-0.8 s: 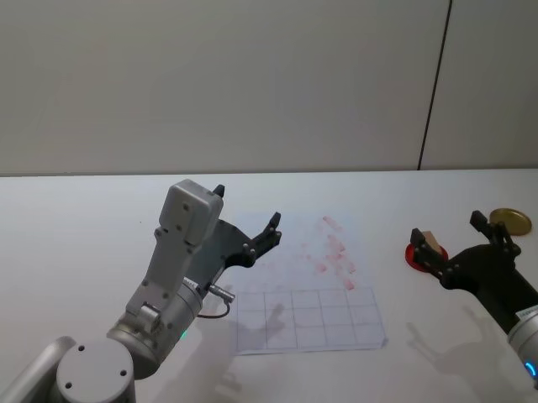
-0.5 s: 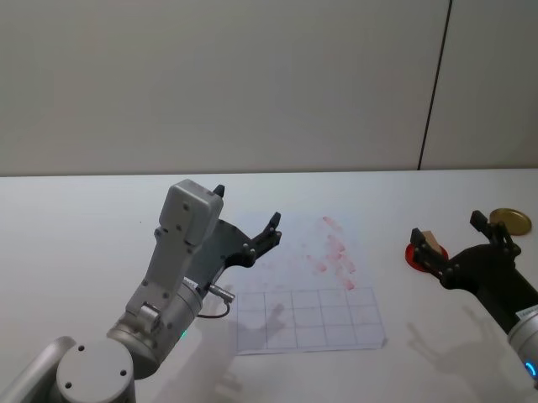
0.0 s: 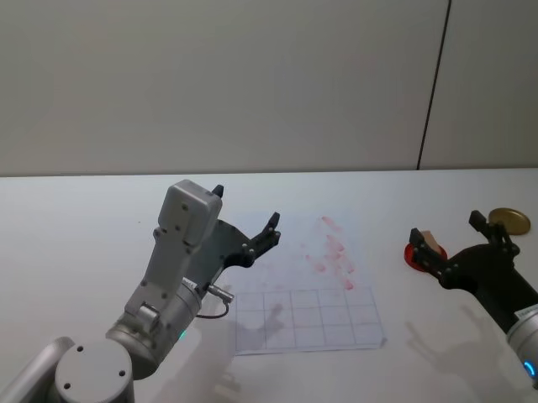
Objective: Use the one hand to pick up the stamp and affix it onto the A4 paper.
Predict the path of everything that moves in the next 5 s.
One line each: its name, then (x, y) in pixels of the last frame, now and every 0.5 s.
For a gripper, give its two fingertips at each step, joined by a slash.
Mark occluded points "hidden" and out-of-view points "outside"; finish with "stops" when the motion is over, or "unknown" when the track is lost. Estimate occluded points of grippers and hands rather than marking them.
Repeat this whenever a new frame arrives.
wooden block stamp: (430, 249) (430, 249) (430, 249) (430, 249) (430, 249) (430, 249) (430, 249) (431, 251) (418, 232) (401, 208) (354, 227)
robot's right gripper: (406, 244)/(460, 226) (405, 245)/(459, 228) (401, 237)/(453, 223) (402, 234)/(452, 222) (401, 241)/(449, 232) (403, 246)/(434, 240) (413, 247)/(424, 245) (417, 252)/(427, 250) (413, 241)/(423, 240) (382, 204)/(392, 201) (330, 221)/(341, 217)

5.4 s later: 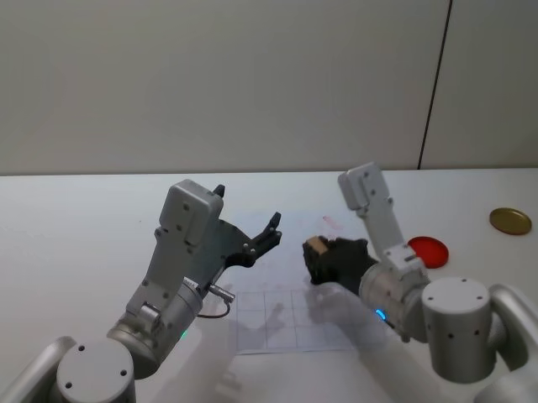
wooden block stamp: (320, 256) (314, 280) (315, 288) (319, 287) (324, 268) (356, 220) (410, 205) (436, 232) (435, 242) stops
robot's right gripper: (303, 260)/(313, 255) (299, 286)/(309, 280) (302, 296)/(311, 290) (306, 302)/(315, 297) (308, 270)/(318, 264) (335, 203)/(346, 198) (393, 206)/(405, 202) (419, 232)/(430, 229) (418, 241)/(430, 238) (407, 240)/(440, 231) (407, 216)/(456, 203)

